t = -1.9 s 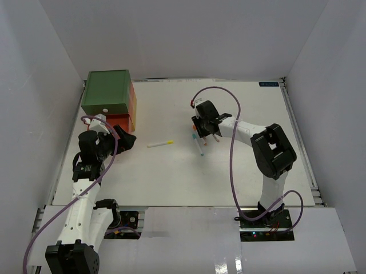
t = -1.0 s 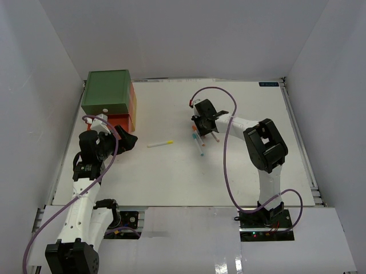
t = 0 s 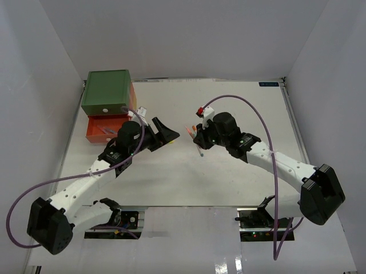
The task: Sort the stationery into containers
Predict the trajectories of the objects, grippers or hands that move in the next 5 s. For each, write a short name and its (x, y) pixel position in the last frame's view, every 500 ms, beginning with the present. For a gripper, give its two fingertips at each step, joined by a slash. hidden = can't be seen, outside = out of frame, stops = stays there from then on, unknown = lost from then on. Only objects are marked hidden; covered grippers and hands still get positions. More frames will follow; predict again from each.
thin orange pen: (192, 135) (193, 137) (186, 135) (158, 126) (118, 123) hidden hidden (112, 119) hidden hidden hidden
red drawer: (109, 128) (109, 128) (109, 128) (109, 128) (109, 128) (109, 128) (109, 128) (109, 128) (110, 123) stops
robot's left gripper: (167, 140)/(178, 134) (187, 132)/(195, 128) (193, 131)/(194, 130) (160, 120)/(162, 118) (102, 116)/(103, 114) (98, 123)/(103, 112) (91, 127)/(103, 116) (99, 144)/(113, 136) (98, 131)/(112, 124) (99, 124)/(113, 118) (103, 123)/(117, 119)
robot's right gripper: (194, 140)/(195, 139) (193, 140)/(195, 139) (190, 144)/(197, 140) (195, 145)/(209, 136) (201, 150)/(216, 141) (204, 153)/(219, 143) (205, 156)/(220, 145) (206, 159)/(220, 148) stops

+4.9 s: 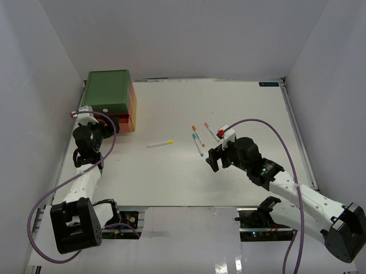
robot's left gripper: (103, 121)/(117, 118) (106, 132)/(118, 128) (107, 128)/(118, 124) (107, 123)/(118, 119) (107, 121)/(119, 117) (107, 120)/(119, 116) (106, 124)/(118, 118) (111, 147)/(116, 138) (114, 144)/(115, 137) (112, 137)/(113, 130) (112, 133)/(113, 127)
robot's right gripper: (206, 159)/(220, 149) (206, 160)/(220, 149) (206, 160)/(220, 149) (206, 161)/(220, 150) (206, 161)/(220, 150) (206, 161)/(220, 151) (206, 161)/(220, 151) (205, 164)/(218, 153) (203, 164)/(215, 153) stops

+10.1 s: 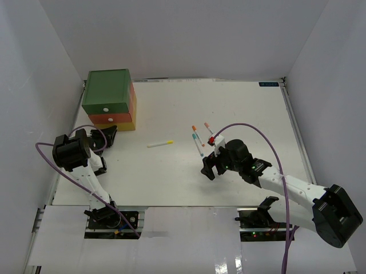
yellow drawer: (115, 124) (115, 124) (115, 131) (116, 134) stops
robot's left gripper: (115, 129)/(115, 126) (115, 129)/(115, 127) (115, 139)/(115, 136) (117, 147)/(117, 144) (113, 139)/(113, 133) (118, 138)/(122, 132) (134, 120)/(144, 120) (156, 127)/(167, 132) (159, 138)/(168, 144) (161, 142)/(168, 147) (165, 145)/(167, 146)
robot's right gripper: (201, 171)/(212, 159) (201, 171)/(212, 159) (201, 171)/(212, 159) (201, 170)/(212, 159) (201, 170)/(212, 158) (201, 169)/(213, 157) (203, 168)/(215, 157) (208, 165)/(221, 154) (212, 164)/(227, 154) (214, 163)/(229, 154) (215, 163)/(230, 154)

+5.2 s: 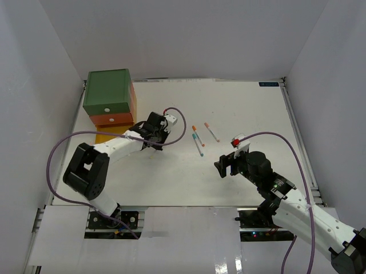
yellow-capped marker: (157, 148) (124, 139) (116, 134) (115, 138) (116, 140) hidden hidden hidden (116, 140) stops
pink-capped marker: (212, 132) (212, 132) (212, 132) (212, 132) (212, 132) (212, 132) hidden hidden (191, 139) (187, 141) (176, 141)
robot's left gripper: (159, 144)/(161, 145) (123, 135)/(125, 135) (111, 133)/(112, 131) (107, 136)/(111, 122) (105, 133)/(118, 121) (125, 142)/(140, 139) (127, 142)/(142, 140) (141, 150)/(152, 147) (164, 150)/(175, 146) (179, 140)/(189, 137) (186, 141)/(188, 140)
robot's right gripper: (215, 163)/(230, 154) (214, 163)/(229, 154) (214, 164)/(229, 155) (212, 167)/(227, 158) (206, 158)/(222, 149) (211, 141)/(223, 135) (212, 140)/(220, 136) (218, 146)/(220, 145) (196, 148)/(198, 147) (189, 150)/(190, 149) (188, 152)/(190, 150)

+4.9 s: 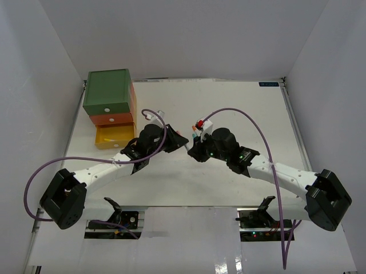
pink-capped marker: (185, 143) (154, 135) (125, 130) (118, 133) (121, 135) (121, 135) hidden hidden (121, 135) stops
teal-capped marker: (198, 145) (198, 145) (198, 145) (198, 145) (198, 145) (198, 145) (195, 147) (189, 148) (178, 149) stops
robot's left gripper: (185, 141)/(187, 140) (176, 140)/(178, 139) (118, 127)/(118, 125) (112, 131)/(113, 128) (111, 136)/(115, 122) (106, 138)/(118, 128) (114, 146)/(127, 137) (135, 148)/(146, 141) (164, 149)/(176, 142) (176, 148)/(182, 145) (178, 145)/(180, 144)
robot's right gripper: (188, 152)/(190, 150) (184, 155)/(197, 146) (191, 157)/(206, 147) (195, 158)/(210, 148) (198, 160)/(213, 151) (197, 158)/(208, 151) (196, 152)/(198, 151) (194, 157)/(195, 156) (183, 157)/(185, 156) (182, 158)/(183, 157) (180, 160)/(186, 156)

